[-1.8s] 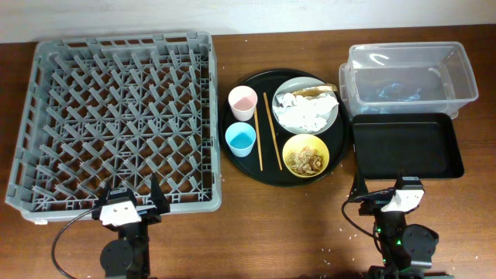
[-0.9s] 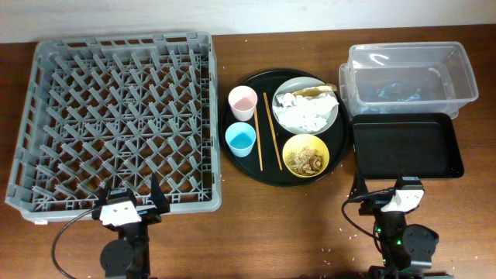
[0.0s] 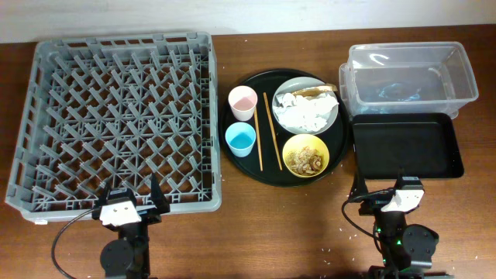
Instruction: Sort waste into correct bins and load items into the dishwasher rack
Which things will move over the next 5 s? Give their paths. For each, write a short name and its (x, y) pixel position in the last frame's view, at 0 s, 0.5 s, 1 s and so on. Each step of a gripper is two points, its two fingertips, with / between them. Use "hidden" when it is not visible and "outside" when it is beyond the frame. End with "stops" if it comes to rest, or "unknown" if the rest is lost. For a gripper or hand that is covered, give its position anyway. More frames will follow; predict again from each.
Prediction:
robot's left gripper: (111, 184)/(153, 175) (111, 184)/(153, 175) (111, 184)/(153, 175) (111, 184)/(153, 175) (111, 184)/(153, 175) (111, 184)/(153, 175) (111, 184)/(153, 175) (111, 184)/(153, 175) (111, 184)/(153, 175) (107, 175)/(151, 169) (91, 158)/(140, 152)
robot's right gripper: (358, 167)/(398, 167) (358, 167)/(398, 167) (358, 167)/(398, 167) (358, 167)/(398, 167) (358, 167)/(398, 167) (358, 167)/(398, 167) (358, 167)/(398, 167) (358, 167)/(398, 167) (356, 166)/(396, 165) (360, 162)/(405, 156) (367, 136)/(417, 123)

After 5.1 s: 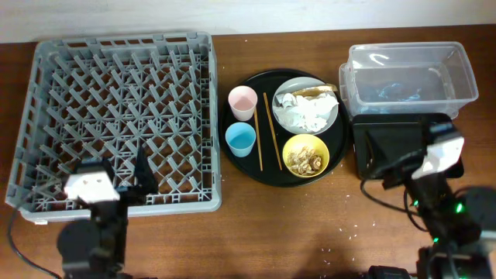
crumpled white napkins: (305, 111) (305, 111) (305, 111) (305, 111) (305, 111) (305, 111) (306, 111) (307, 111) (314, 105) (377, 54) (387, 73)
robot's left gripper: (91, 153)/(140, 147) (98, 122)/(145, 117) (102, 110)/(148, 105) stops
robot's right gripper: (366, 129)/(415, 115) (354, 108)/(396, 94) (332, 100)/(368, 85) (307, 97)/(345, 97) (291, 82)/(327, 91) (286, 108)/(318, 103) (293, 110)/(311, 104) (302, 116)/(302, 116) (309, 97)/(309, 97) (380, 40)/(380, 40) (375, 54)/(409, 65)

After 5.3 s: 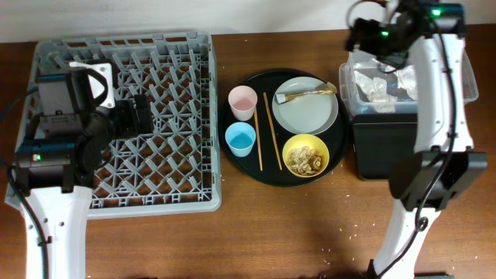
gold wrapper: (308, 93) (305, 95) (303, 97) (323, 69) (363, 76) (379, 83) hidden (381, 84) stops
yellow bowl: (305, 156) (305, 156) (305, 156) (305, 156) (305, 156) (305, 156) (305, 156) (305, 156) (307, 155) (316, 148) (340, 137)
food scraps: (305, 160) (305, 160) (305, 160) (305, 160) (305, 160) (305, 160) (305, 160) (305, 160) (307, 160) (316, 153) (342, 143)
robot's right gripper: (338, 44)/(372, 57) (295, 75)/(318, 93) (299, 92)/(307, 100) (309, 85)/(309, 85) (391, 54)/(400, 61) (378, 50)/(402, 66) (336, 110)/(363, 117) (276, 154)/(298, 151) (281, 164)/(290, 161) (289, 163)/(289, 163) (325, 137)/(325, 137)

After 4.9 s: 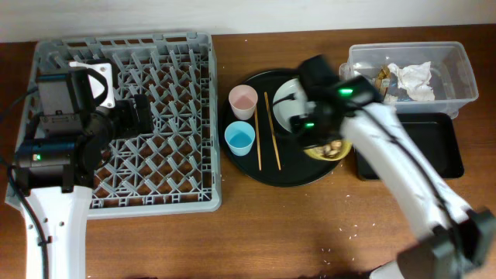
yellow bowl: (326, 139) (365, 133) (376, 129) (388, 127) (405, 134) (364, 141) (320, 148) (309, 151) (310, 153) stops
food scraps: (326, 144) (370, 142) (382, 148) (393, 153) (400, 156) stops
robot's left gripper: (102, 110)/(148, 105) (102, 110)/(148, 105) (102, 110)/(148, 105) (102, 110)/(148, 105) (102, 110)/(148, 105) (102, 110)/(148, 105) (102, 110)/(148, 105) (102, 110)/(148, 105) (102, 110)/(148, 105) (102, 110)/(149, 105) (127, 117)/(169, 114)
robot's right gripper: (305, 140)/(305, 140) (359, 135)/(359, 135) (389, 134)/(389, 134) (392, 123)/(392, 123) (416, 129)/(416, 129) (409, 131)/(409, 131) (329, 138)/(329, 138) (295, 162)/(295, 162) (292, 161)/(296, 160) (261, 130)/(287, 125) (242, 139)/(257, 138)

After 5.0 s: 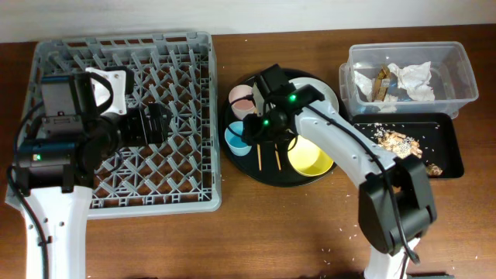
blue cup: (240, 139) (240, 134) (239, 119) (231, 105) (212, 109) (205, 109) (177, 136) (184, 156) (186, 160) (193, 167) (193, 167)
robot's left gripper: (128, 118)/(170, 115) (133, 120)/(174, 117) (198, 116)/(213, 113) (220, 110)/(216, 106) (221, 110)/(218, 108) (211, 110)/(212, 107) (161, 136)/(187, 135) (170, 155)/(195, 155) (172, 157)/(196, 157) (174, 157)/(211, 159) (162, 124)/(203, 123)
robot's right gripper: (243, 139)/(257, 138) (250, 141)/(251, 141) (267, 102)/(267, 102) (244, 107)/(244, 107) (226, 111)/(226, 111) (243, 102)/(254, 107) (270, 114)/(288, 119) (273, 116)/(293, 121) (273, 117)/(293, 122) (267, 106)/(287, 109) (250, 99)/(266, 102)

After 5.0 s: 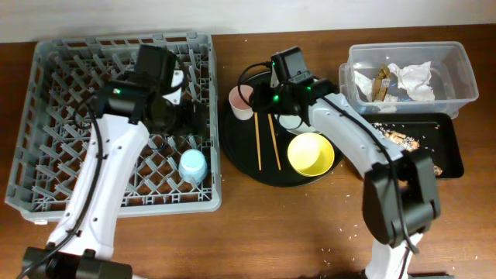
pink cup: (243, 102) (243, 105) (246, 92) (245, 89) (242, 87) (242, 82) (235, 83) (223, 89) (202, 96) (182, 107) (184, 116)
robot's left gripper: (162, 124)/(203, 123) (158, 123)/(199, 121) (167, 122)/(207, 120) (219, 111)/(240, 103) (223, 97)/(220, 90) (224, 96)/(219, 90) (227, 97)/(224, 92) (225, 97)/(223, 92) (213, 96)/(216, 92) (171, 112)/(195, 114) (178, 117)/(200, 120)
robot's right gripper: (250, 99)/(266, 102) (252, 104)/(255, 105) (257, 107)/(257, 107) (259, 94)/(259, 94) (256, 90)/(256, 91) (256, 80)/(256, 80) (254, 79)/(254, 79) (226, 91)/(226, 91) (231, 90)/(242, 95) (256, 111)/(275, 120) (259, 117)/(280, 125)

